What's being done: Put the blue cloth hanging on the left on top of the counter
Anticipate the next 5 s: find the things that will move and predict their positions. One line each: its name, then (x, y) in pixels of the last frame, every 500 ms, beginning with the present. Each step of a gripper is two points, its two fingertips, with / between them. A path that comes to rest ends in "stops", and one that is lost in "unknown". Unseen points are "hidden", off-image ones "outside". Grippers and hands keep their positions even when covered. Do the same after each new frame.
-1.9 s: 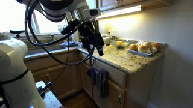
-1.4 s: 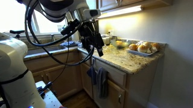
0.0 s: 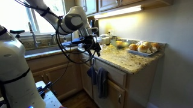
gripper: (99, 56)/(92, 55) (99, 56)/(91, 55) (92, 60)/(87, 58) (88, 63)/(83, 60) (87, 65)/(82, 62) (87, 66)/(82, 63) (87, 70)/(83, 67) (88, 71)/(84, 68) (91, 73)/(86, 70) (94, 73)/(88, 72) (96, 70)/(90, 70)

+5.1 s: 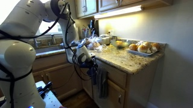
blue cloth: (92, 75) (92, 75) (92, 75) (93, 76) (92, 76) (91, 76) (90, 75) (91, 72) (93, 70) (94, 65) (96, 59)
gripper: (97, 69)/(90, 69) (97, 69)/(90, 69) (96, 69)/(91, 69) (94, 69)/(93, 69) (92, 70)/(91, 70) (91, 69)/(91, 69) (90, 68)/(90, 68) (91, 66)/(91, 66) (93, 62)/(92, 62) (94, 58)/(94, 58) (96, 50)/(96, 50)

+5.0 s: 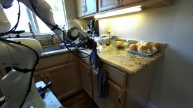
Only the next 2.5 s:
blue cloth: (96, 59) (100, 55) (104, 55) (108, 54) (111, 55) (113, 56)
gripper: (96, 50)/(96, 50) (102, 46)/(101, 46) (108, 43)/(108, 44) (113, 44)/(112, 44) (114, 45)/(110, 47) (114, 44)/(107, 47)

